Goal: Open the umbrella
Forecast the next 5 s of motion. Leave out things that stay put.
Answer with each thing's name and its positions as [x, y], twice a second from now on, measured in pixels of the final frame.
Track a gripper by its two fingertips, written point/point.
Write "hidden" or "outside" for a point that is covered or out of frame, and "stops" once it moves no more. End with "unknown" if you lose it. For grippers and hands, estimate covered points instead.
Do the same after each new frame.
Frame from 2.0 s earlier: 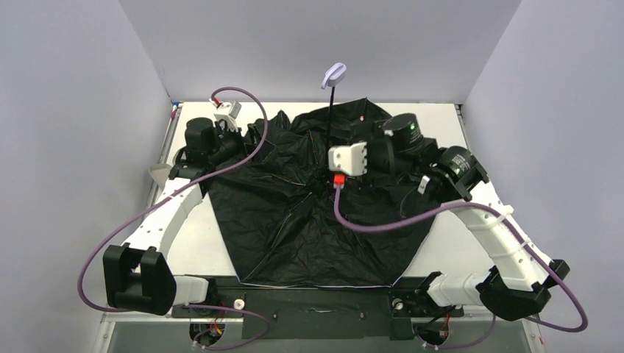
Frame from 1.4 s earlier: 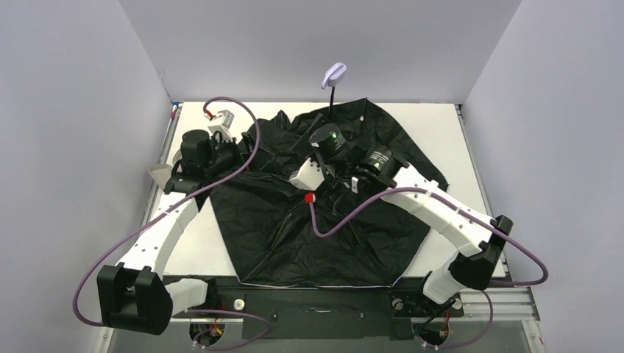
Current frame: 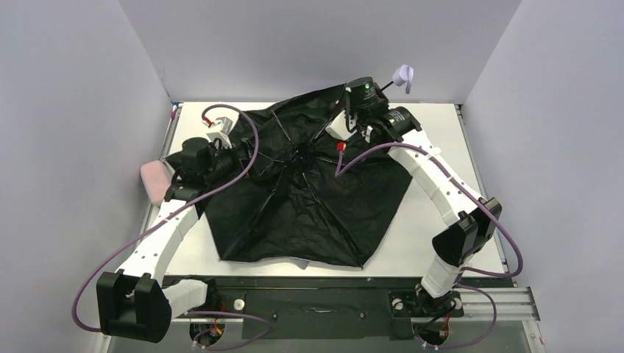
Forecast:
lavender umbrella with black lining: [303, 177] [301, 178] [292, 159] [257, 113] [221, 65] [229, 81] [249, 91] [264, 93] [278, 93] [279, 94] [274, 99]
robot's left gripper: [252, 160]/[272, 160] [251, 152]/[272, 158] [245, 120]/[268, 133] [243, 101]/[267, 117] [272, 95]/[293, 130] [289, 110]/[294, 135] [295, 114]/[296, 126] [290, 107]/[290, 116] [286, 97]/[287, 103] [278, 91]/[278, 94] [273, 90]/[274, 92]
robot's right gripper: [373, 87]/[373, 87] [381, 85]/[381, 85] [404, 97]/[404, 97] [409, 114]/[409, 114] [377, 148]/[378, 148] [347, 186]/[347, 186] [345, 199]/[345, 199] [349, 199]/[349, 199] [352, 194]/[352, 194] [352, 185]/[352, 184] [353, 185]/[353, 185]

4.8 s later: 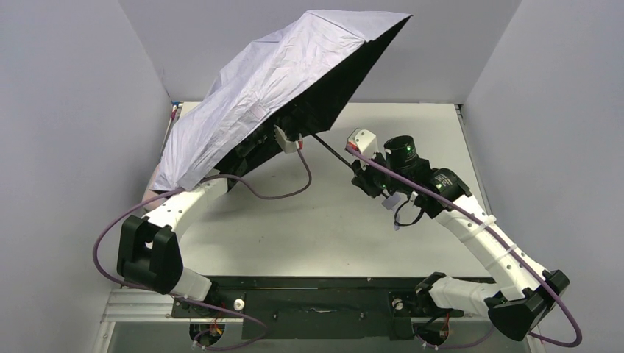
lavender umbrella with black lining: [276, 97] [269, 99] [262, 99] [260, 96] [264, 91] [270, 87] [258, 97] [240, 110] [232, 114] stops
robot's left gripper: [274, 89]/[274, 91] [269, 86]/[269, 88] [260, 83]/[261, 86] [260, 82]/[260, 84] [262, 74]/[262, 76] [267, 71]/[267, 73] [258, 75]/[259, 77] [244, 89]/[245, 91] [238, 91]/[239, 93] [243, 103]/[247, 115] [267, 112]/[268, 121]
robot's right gripper: [353, 183]/[353, 182] [354, 191]/[354, 191] [354, 191]/[354, 191] [353, 190]/[353, 190] [353, 187]/[353, 187] [355, 186]/[355, 186] [352, 189]/[352, 189] [337, 207]/[347, 191] [335, 208]/[335, 208] [330, 207]/[330, 207] [325, 210]/[325, 210]

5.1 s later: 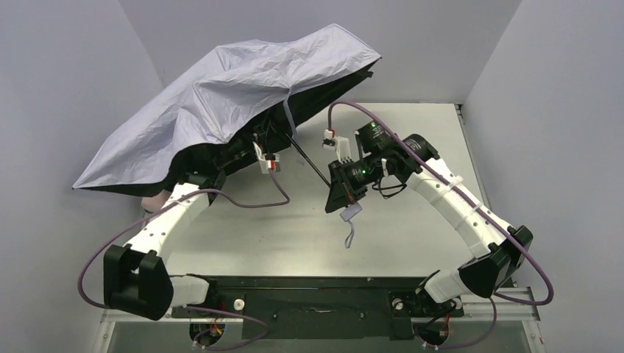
lavender umbrella with black lining: [232, 113] [234, 109] [241, 99] [240, 97] [233, 101] [225, 118] [228, 135] [228, 98] [213, 60] [196, 51] [193, 57]
robot's left gripper: [269, 108]/[271, 115] [273, 101]/[273, 103] [257, 73]/[257, 75] [257, 66]/[257, 69] [250, 75]/[251, 76] [263, 93]/[263, 94] [261, 95]/[265, 111] [260, 110]/[270, 135] [256, 104]/[271, 111] [266, 80]/[272, 73] [269, 70]/[269, 69]
robot's right gripper: [325, 212]/[325, 212] [326, 211]/[326, 211] [331, 201]/[331, 201] [335, 191]/[335, 190] [333, 193]/[333, 193] [319, 188]/[329, 181] [314, 174]/[314, 174] [308, 151]/[309, 151] [300, 124]/[300, 124] [289, 122]/[289, 122] [284, 134]/[284, 134]

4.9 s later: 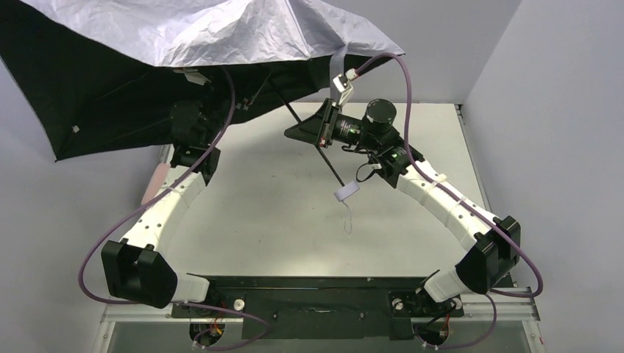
lavender umbrella with black lining: [192, 57] [200, 63] [220, 80] [243, 85] [267, 93] [253, 103] [251, 123] [246, 120] [241, 112] [244, 111] [246, 110]
robot's left gripper: [268, 71]/[269, 68] [273, 74]/[273, 74] [282, 100]/[282, 100] [278, 113]/[279, 113] [278, 142]/[278, 141] [290, 120]/[291, 120] [293, 131]/[293, 131] [285, 122]/[286, 122] [277, 127]/[277, 127] [277, 129]/[277, 129] [280, 131]/[280, 131]
robot's right gripper: [284, 134]/[284, 134] [295, 138]/[302, 137] [344, 152]/[359, 145] [360, 165]/[377, 156] [364, 173]/[383, 164] [364, 173]/[382, 164] [363, 173]/[382, 164] [361, 174]/[379, 165] [367, 201]/[375, 195] [340, 195]/[342, 193] [335, 152]/[336, 149]

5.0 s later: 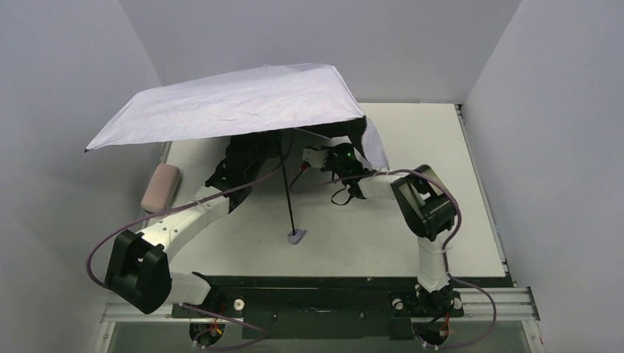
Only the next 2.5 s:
lavender umbrella with black lining: [246, 110] [246, 121] [270, 114] stops
robot's left gripper: [280, 131]/[280, 131] [279, 137]/[279, 137] [281, 144]/[288, 143] [271, 157]/[294, 156] [245, 170]/[270, 172] [220, 190]/[247, 203]
robot's right gripper: [335, 151]/[336, 149] [339, 132]/[340, 131] [353, 126]/[353, 125] [345, 144]/[346, 138] [354, 157]/[358, 143] [365, 180]/[380, 161]

